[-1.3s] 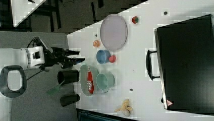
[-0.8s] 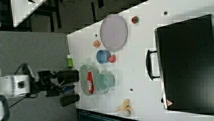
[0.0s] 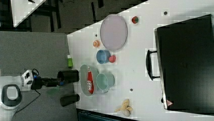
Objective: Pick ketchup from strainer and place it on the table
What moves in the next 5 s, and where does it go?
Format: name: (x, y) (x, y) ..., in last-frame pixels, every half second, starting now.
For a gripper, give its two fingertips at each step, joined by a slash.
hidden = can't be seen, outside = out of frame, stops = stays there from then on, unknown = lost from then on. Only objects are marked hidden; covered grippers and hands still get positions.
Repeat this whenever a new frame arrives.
red ketchup bottle: (90, 82) (90, 82) (90, 82) (90, 82) (89, 81) (88, 81) (77, 79) (57, 75) (66, 59) (80, 53) (98, 55)
robot gripper: (64, 83)/(62, 80) (74, 84)/(72, 82) (85, 86)/(82, 84) (91, 86)/(88, 85) (91, 86)/(88, 85) (92, 86)/(89, 85) (82, 84)/(79, 83) (64, 82)/(60, 81) (72, 67)/(68, 65) (86, 60)/(81, 58) (104, 63)/(99, 60)

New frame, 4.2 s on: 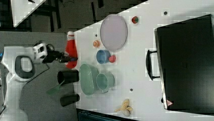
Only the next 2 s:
red ketchup bottle: (71, 51) (89, 54) (107, 56) (119, 58) (124, 59)
robot gripper: (77, 59)/(72, 57) (95, 62)/(90, 59) (113, 64)/(108, 61) (125, 66)/(120, 63) (130, 67)/(125, 64)

